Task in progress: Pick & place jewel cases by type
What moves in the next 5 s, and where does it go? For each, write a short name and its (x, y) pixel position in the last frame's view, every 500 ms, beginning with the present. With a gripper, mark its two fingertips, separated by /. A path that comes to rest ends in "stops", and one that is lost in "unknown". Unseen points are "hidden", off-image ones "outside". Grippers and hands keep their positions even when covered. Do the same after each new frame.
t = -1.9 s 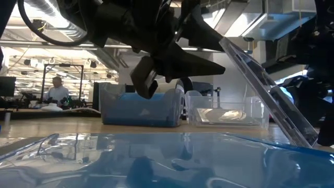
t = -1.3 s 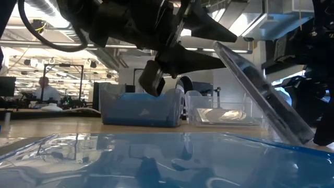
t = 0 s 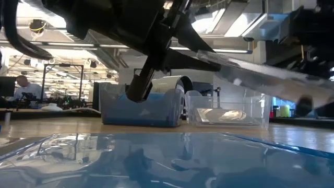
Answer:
clear jewel case: (270, 80) (236, 49) (226, 60) (223, 65) (224, 65) (225, 65) (241, 53) (261, 37) (264, 35) (265, 33) (267, 37)
robot's left gripper: (222, 62)/(219, 67) (205, 37)/(204, 41) (198, 55)/(197, 57) (202, 62)/(201, 64) (196, 73)/(195, 75) (203, 56)/(202, 59) (222, 39)/(221, 43) (230, 17)/(228, 22) stops
robot's right gripper: (331, 109)/(301, 109) (314, 95)/(298, 96) (306, 93)/(292, 93) (297, 90)/(286, 89) (294, 89)/(285, 88) (272, 40)/(278, 51) outside/(267, 13) outside/(242, 25) outside/(232, 23) outside/(232, 17) (240, 2)/(238, 8)

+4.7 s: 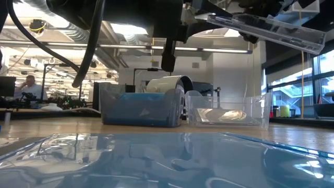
clear jewel case: (266, 32) (268, 40) (270, 47) (271, 55) (233, 42) (228, 74) (232, 93) (231, 98) (229, 103) (229, 107) (228, 111)
robot's left gripper: (231, 16)/(229, 21) (232, 14)/(230, 20) (233, 10)/(228, 28) (204, 23)/(201, 38) (177, 34)/(177, 40) (159, 71)/(156, 72) (155, 73)/(150, 73) (155, 73)/(151, 72) (154, 74)/(150, 74) (138, 47)/(129, 43) (124, 42)/(110, 34)
robot's right gripper: outside/(235, 11) (241, 2)/(239, 6) (242, 1)/(240, 5) (244, 11)/(242, 15) (224, 4)/(223, 6) (209, 42)/(208, 44) (207, 63)/(206, 65) (203, 74)/(202, 75) (204, 77)/(203, 80) (187, 56)/(184, 60) (202, 33)/(185, 43)

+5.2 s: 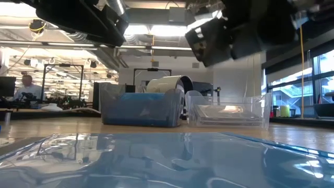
blue plastic disc case: (170, 163) (169, 163) (152, 156) (154, 142) (152, 141) (151, 140) (151, 140) (148, 140) (135, 139) (129, 132) (122, 110)
robot's left gripper: (123, 42)/(108, 33) (124, 40)/(109, 31) (124, 40)/(110, 32) (116, 69)/(104, 67) (109, 71)/(96, 68) (117, 70)/(104, 71) (125, 71)/(110, 72) (118, 95)/(94, 108) (137, 117)/(118, 134) (145, 111)/(126, 130) (150, 103)/(137, 118)
robot's right gripper: (231, 41)/(205, 50) (236, 120)/(210, 121) (210, 138)/(194, 133) (186, 131)/(173, 118) (185, 74)/(172, 67) (239, 95)/(217, 98) (248, 109)/(226, 112) (249, 111)/(227, 114) (242, 147)/(222, 145) (224, 143)/(208, 141) (220, 143)/(206, 141)

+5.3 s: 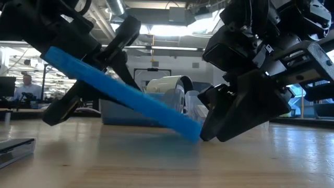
blue plastic disc case: (123, 94) (135, 74) (144, 63) (141, 55) (142, 53) (153, 55) (162, 53) (168, 56) (168, 57) (169, 68) (192, 94)
robot's left gripper: (147, 101)/(141, 108) (161, 65)/(159, 70) (175, 32)/(173, 38) (178, 29)/(177, 35) (180, 28)/(179, 34) (184, 33)/(183, 39) (187, 21)/(186, 27) (188, 21)/(187, 27) (188, 20)/(186, 28) (187, 23)/(183, 40) (156, 3)/(155, 16)
robot's right gripper: (221, 137)/(206, 137) (216, 51)/(208, 65) outside/(197, 2) outside/(182, 18) (176, 1)/(172, 22) (170, 2)/(168, 23) (184, 5)/(180, 27) (189, 7)/(186, 18) (188, 8)/(187, 16) (193, 18)/(191, 25) (201, 31)/(199, 38)

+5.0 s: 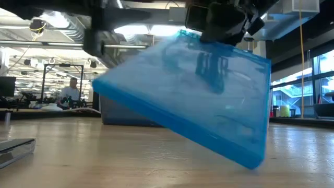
blue plastic disc case: (192, 94) (146, 53) (154, 54) (154, 61) (145, 78) (141, 89) (142, 98) (142, 103) stops
robot's left gripper: (156, 3)/(155, 16) outside outside outside outside (97, 6)/(94, 3) (95, 8)/(91, 4) outside outside (89, 0)/outside (89, 2)/outside
robot's right gripper: (201, 31)/(199, 38) (171, 21)/(170, 25) (166, 14)/(166, 16) (178, 41)/(179, 43) (163, 59)/(164, 61) (164, 70)/(166, 74) (164, 66)/(169, 71) (169, 28)/(167, 36) (149, 44)/(139, 54) (64, 70)/(66, 75) outside

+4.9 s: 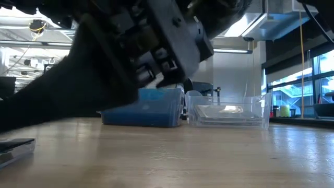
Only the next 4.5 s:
clear jewel case with black tray: (11, 150) (21, 150) (62, 142) (81, 138) (94, 136) stops
robot's left gripper: (89, 1)/outside (88, 4)/outside (85, 7)/outside (60, 53)/(46, 47) (76, 67)/(66, 64) (83, 69)/(68, 62) (78, 81)/(59, 77) (78, 124)/(64, 124) (78, 128)/(61, 131) (75, 127)/(55, 128)
robot's right gripper: outside (53, 152)/(57, 140) (140, 148)/(134, 139) (160, 146)/(154, 140) (164, 121)/(158, 117) (149, 106)/(144, 104) (175, 68)/(170, 73) (190, 73)/(181, 84) (187, 87)/(180, 98) (188, 108)/(186, 105)

